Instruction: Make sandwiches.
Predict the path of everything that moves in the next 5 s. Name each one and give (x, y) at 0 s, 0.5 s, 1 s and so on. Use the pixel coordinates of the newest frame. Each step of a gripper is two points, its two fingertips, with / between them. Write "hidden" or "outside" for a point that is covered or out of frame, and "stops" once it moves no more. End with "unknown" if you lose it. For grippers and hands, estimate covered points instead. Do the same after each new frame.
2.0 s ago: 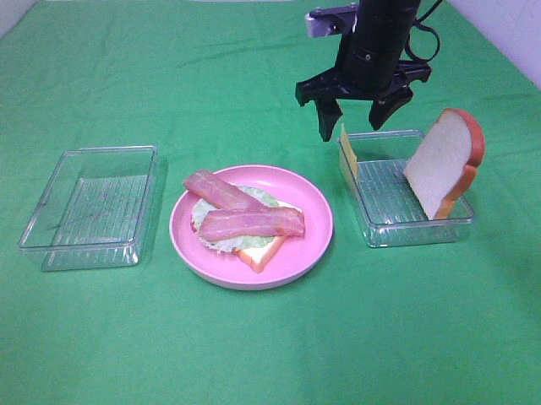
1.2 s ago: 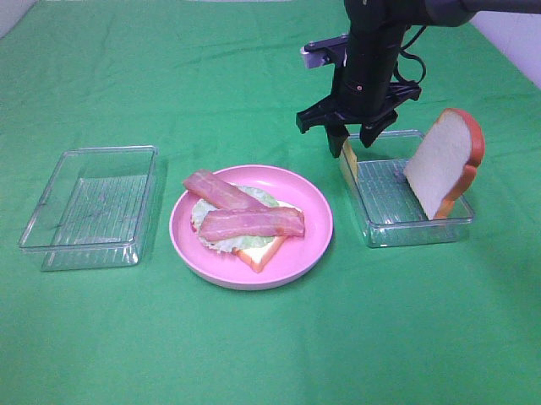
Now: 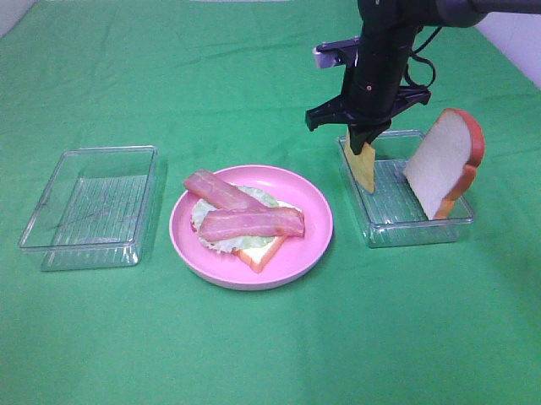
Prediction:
yellow cheese slice: (359, 160) (327, 131) (290, 149) (258, 185) (235, 213) stops
white bread slice: (445, 163) (445, 163) (445, 163) (445, 163) (445, 163) (445, 163) (445, 163) (445, 163) (444, 158) (425, 135) (343, 117)
black robot gripper: (355, 154)/(359, 153) (324, 125)/(329, 121) (287, 140)/(295, 137) (255, 172)/(265, 169) (237, 186)/(258, 184) (279, 146)/(326, 145) (381, 98)/(437, 96) (412, 129)/(466, 128) (439, 146)/(485, 144) (436, 121)/(462, 113) (361, 104)/(387, 104)

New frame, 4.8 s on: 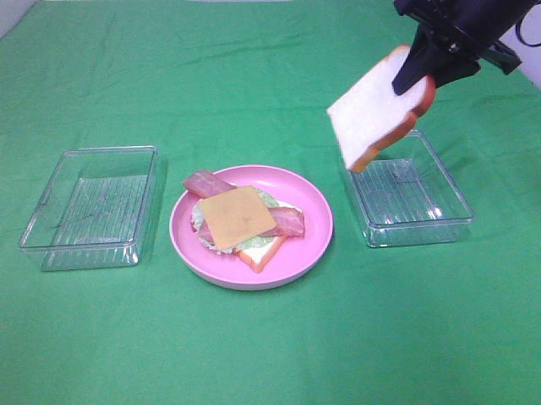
white bread slice: (380, 108) (288, 131) (235, 174) (236, 197) (244, 209) stops
black robot gripper: (396, 94)/(423, 90) (309, 121)/(333, 126) (254, 165)/(277, 171) (254, 185)/(279, 192) (277, 188)/(326, 202) (342, 160)/(401, 160) outside outside outside outside outside

